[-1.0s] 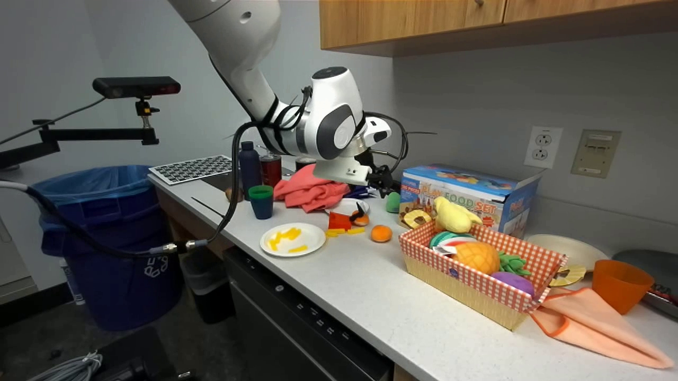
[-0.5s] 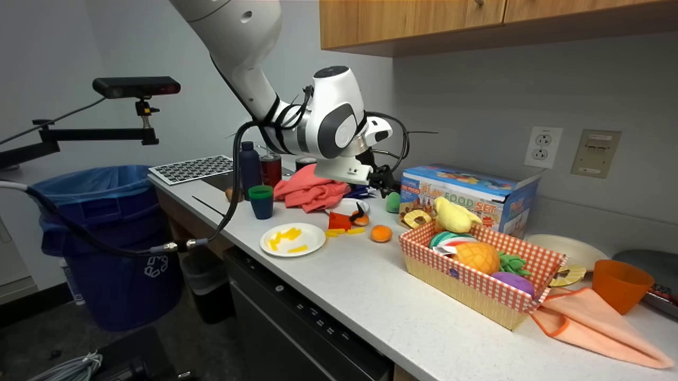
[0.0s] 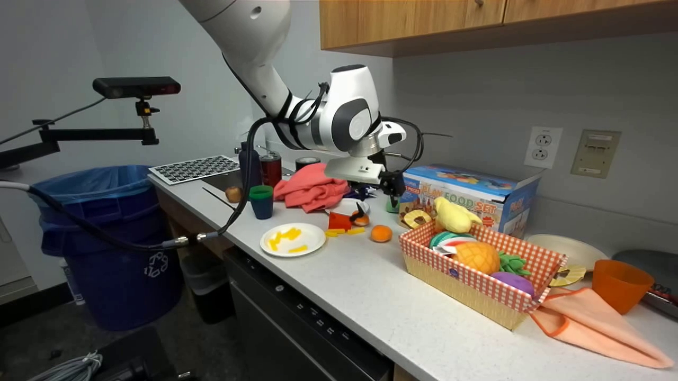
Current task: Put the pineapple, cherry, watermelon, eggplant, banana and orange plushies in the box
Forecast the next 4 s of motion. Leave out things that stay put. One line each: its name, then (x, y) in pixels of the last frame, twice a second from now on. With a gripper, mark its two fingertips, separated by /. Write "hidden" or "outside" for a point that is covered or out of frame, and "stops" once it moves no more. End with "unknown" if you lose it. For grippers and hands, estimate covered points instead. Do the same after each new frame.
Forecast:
orange plushie: (381, 234) (382, 234) (383, 235) (384, 233) (390, 210) (409, 199) (428, 215) (432, 235) (431, 239)
gripper: (394, 205)/(365, 199) (395, 220)/(368, 213) (398, 234)/(374, 228) (394, 235)/(385, 233) (394, 208)/(389, 208) (415, 194)/(410, 193) (447, 203)/(433, 201) (451, 207)/(419, 203) (439, 204)/(407, 200)

